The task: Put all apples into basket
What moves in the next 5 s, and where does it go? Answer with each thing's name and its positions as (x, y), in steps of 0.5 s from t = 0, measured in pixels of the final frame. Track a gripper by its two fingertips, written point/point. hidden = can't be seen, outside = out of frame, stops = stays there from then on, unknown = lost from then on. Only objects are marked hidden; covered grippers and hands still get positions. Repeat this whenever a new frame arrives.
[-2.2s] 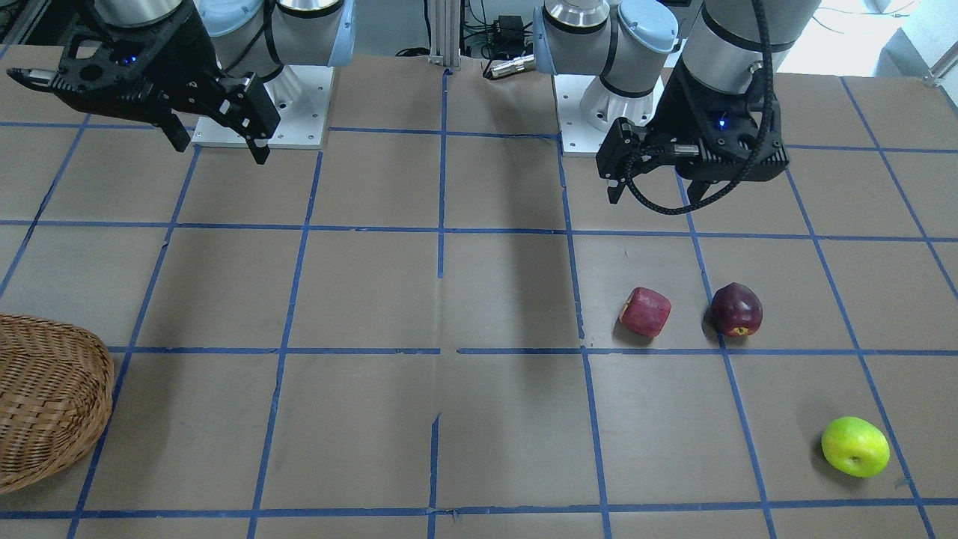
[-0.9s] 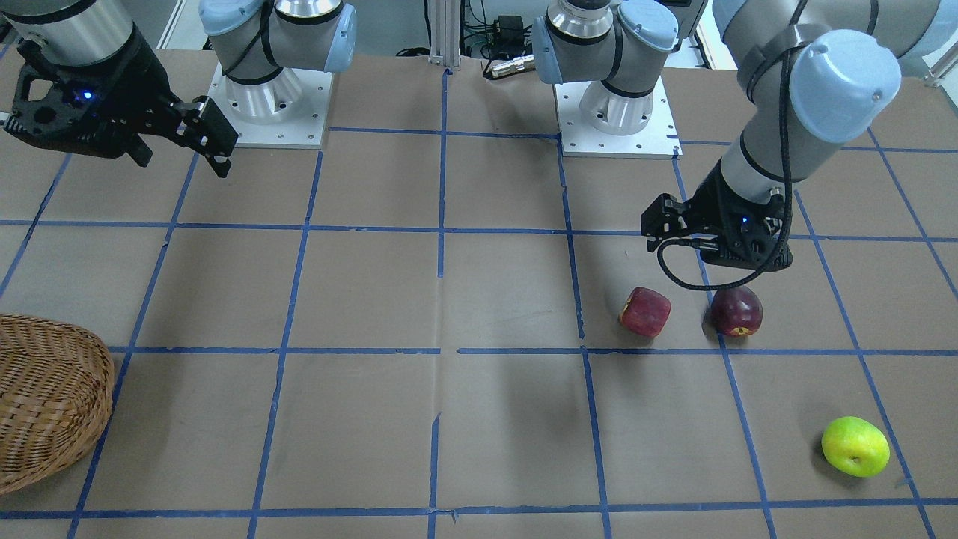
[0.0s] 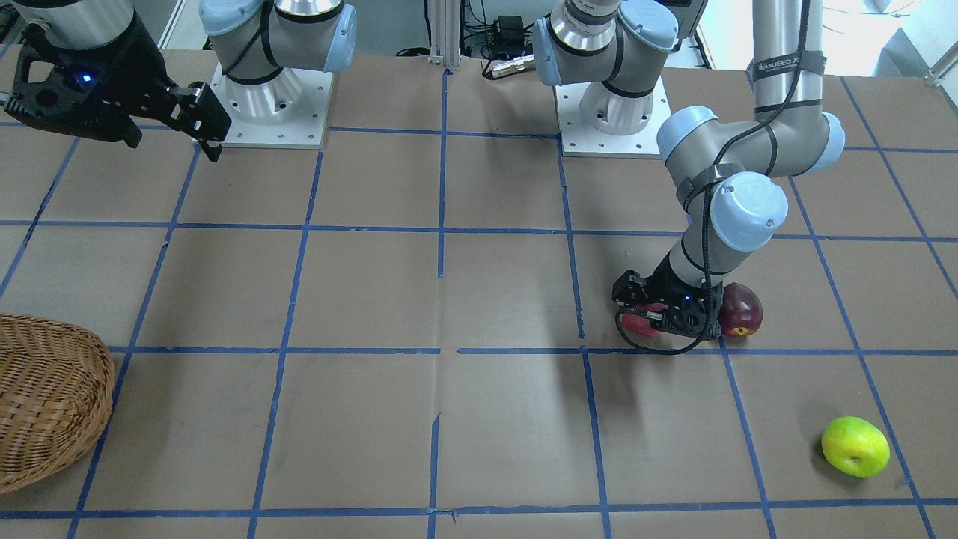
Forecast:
red apple: (645, 311) (641, 312) (601, 309) (498, 300) (415, 299) (411, 334) (411, 340) (414, 326) (418, 313) stops
robot's left gripper: (674, 320)/(623, 310) (664, 321)/(618, 311) (621, 310)/(580, 305) (485, 289)/(444, 289) (436, 296)/(396, 295) (444, 303)/(387, 298) (545, 299)/(484, 294) (720, 313)/(663, 311) (773, 313)/(721, 311) (778, 323)/(729, 320) (766, 325)/(719, 322)
robot's right gripper: (215, 156)/(141, 143) (213, 135)/(138, 121) (237, 128)/(166, 118) (241, 133)/(170, 123) (245, 139)/(176, 129) (237, 152)/(168, 141) (246, 225)/(182, 211) (311, 295)/(252, 275) (383, 356)/(326, 331) (422, 355)/(369, 331) (426, 345)/(377, 321)

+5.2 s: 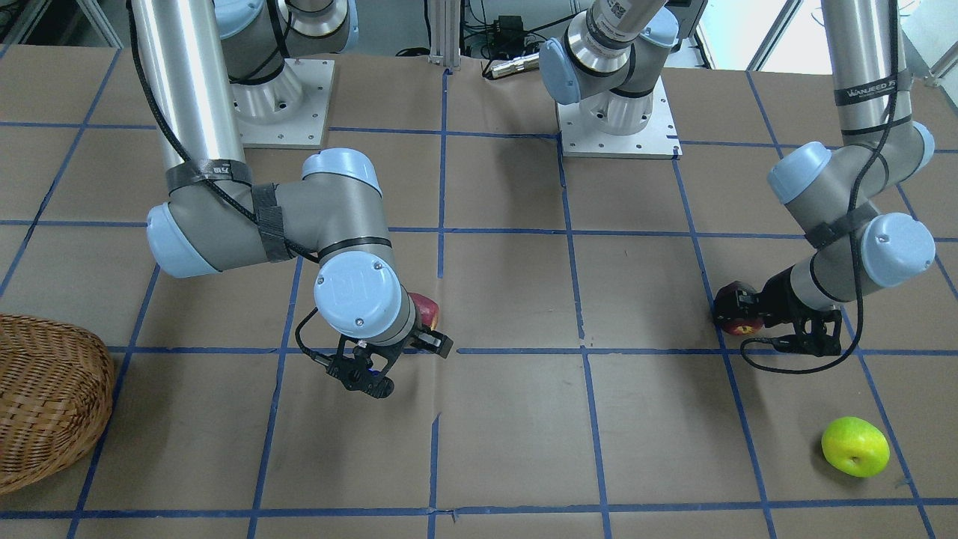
red apple: (418, 313) (417, 315) (415, 318) (359, 318) (169, 310) (52, 305) hidden hidden hidden hidden hidden
dark purple-red apple: (735, 310) (719, 308) (684, 304) (633, 302) (544, 305) (474, 317) (433, 341) (419, 339) (425, 335) stops
robot's left gripper: (761, 323)/(715, 319) (756, 317)/(712, 313) (734, 317)/(689, 310) (652, 299)/(605, 291) (557, 295)/(509, 291) (486, 322)/(438, 319) (451, 331)/(397, 330) (493, 339)/(435, 334) (655, 343)/(596, 337) (795, 369)/(732, 354) (893, 426)/(827, 400)
robot's right gripper: (431, 343)/(382, 319) (432, 329)/(385, 307) (436, 321)/(399, 304) (409, 321)/(372, 304) (210, 314)/(167, 299) (20, 309)/outside outside outside outside (2, 314)/outside (224, 305)/(152, 291)

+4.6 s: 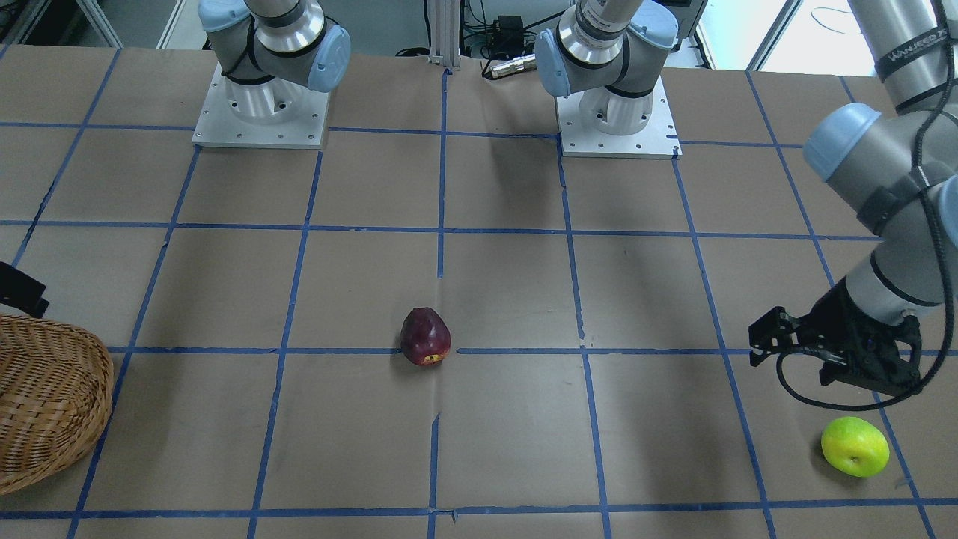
dark purple-red apple: (427, 335) (427, 335) (427, 335) (427, 335) (427, 335) (427, 335) (408, 338) (375, 343) (302, 345) (171, 344) (41, 343)
green apple: (855, 446) (855, 446) (855, 446) (853, 446) (849, 446) (845, 446) (831, 439) (811, 427) (750, 415) (627, 404) (504, 393)
robot's left gripper: (819, 380)/(756, 362) (908, 438)/(841, 410) (919, 462)/(857, 434) (908, 451)/(849, 423) (888, 446)/(834, 418) (871, 453)/(819, 425) (864, 460)/(813, 431) (866, 450)/(813, 419) (784, 411)/(732, 383) (653, 376)/(596, 362) (529, 383)/(470, 382)
robot's right gripper: (46, 311)/outside (277, 301)/(205, 291) (404, 337)/(339, 340) (432, 345)/(373, 351) (447, 337)/(390, 344) (445, 334)/(391, 341) (444, 334)/(392, 341) (439, 337)/(390, 343) (298, 348)/(239, 345) (80, 349)/(15, 345) (7, 347)/outside

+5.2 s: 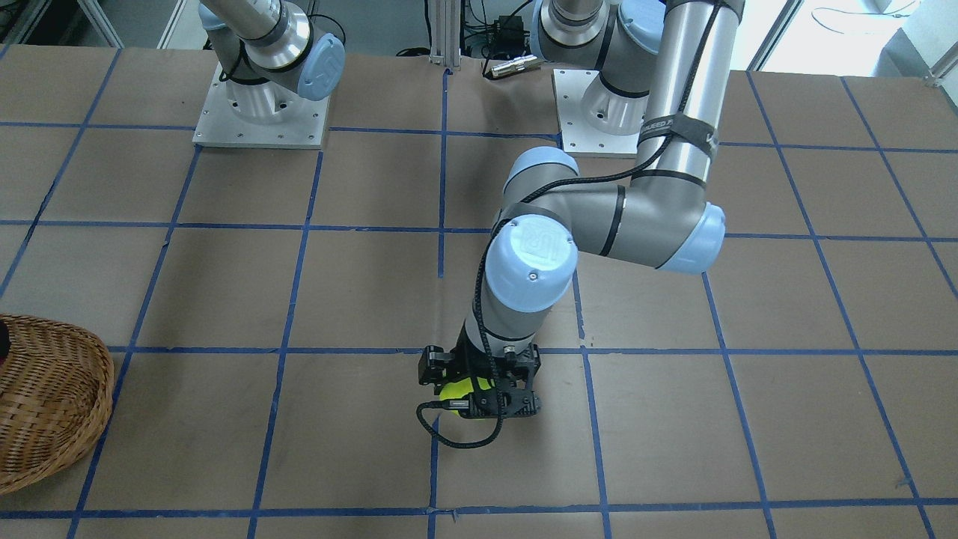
dark purple-red apple: (0, 343) (6, 348) (12, 354) (18, 358) (22, 361) stops
green apple: (465, 389) (456, 379) (446, 368) (438, 361) (438, 360) (437, 360) (437, 359) (437, 359) (437, 359) (439, 362) (406, 368)
robot's left gripper: (498, 386)/(440, 388) (448, 376)/(393, 379) (453, 364)/(398, 366) (487, 357)/(427, 359) (589, 287)/(521, 285) (684, 223)/(612, 222) (704, 200)/(631, 200) (710, 200)/(636, 201) (718, 202)/(643, 203) stops
robot's right gripper: (2, 350)/outside outside outside (41, 363)/outside (194, 378)/(133, 359) (331, 386)/(277, 361) (424, 387)/(373, 361) (454, 371)/(404, 348) (459, 369)/(410, 347) (461, 372)/(414, 350) (461, 375)/(414, 355)

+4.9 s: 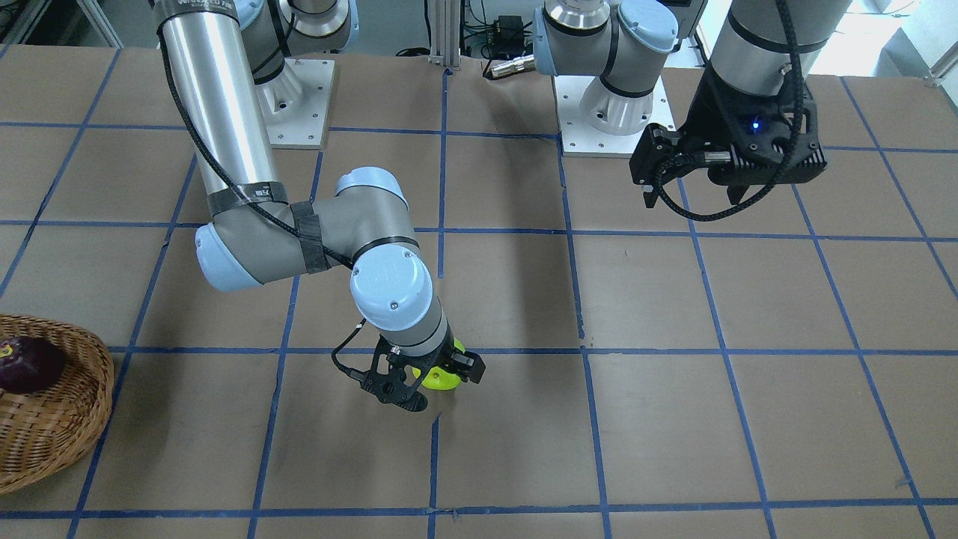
green apple: (440, 364) (291, 381) (148, 396) (53, 390) (2, 393) (1, 408) (0, 422) (0, 409) stops
robot's right gripper: (463, 373)/(417, 353) (386, 395)/(334, 370) (175, 411)/(114, 389) (50, 399)/outside (24, 406)/outside (26, 423)/outside (25, 418)/outside (36, 309)/outside (171, 202)/(95, 179) (271, 172)/(200, 152) (256, 162)/(185, 146)

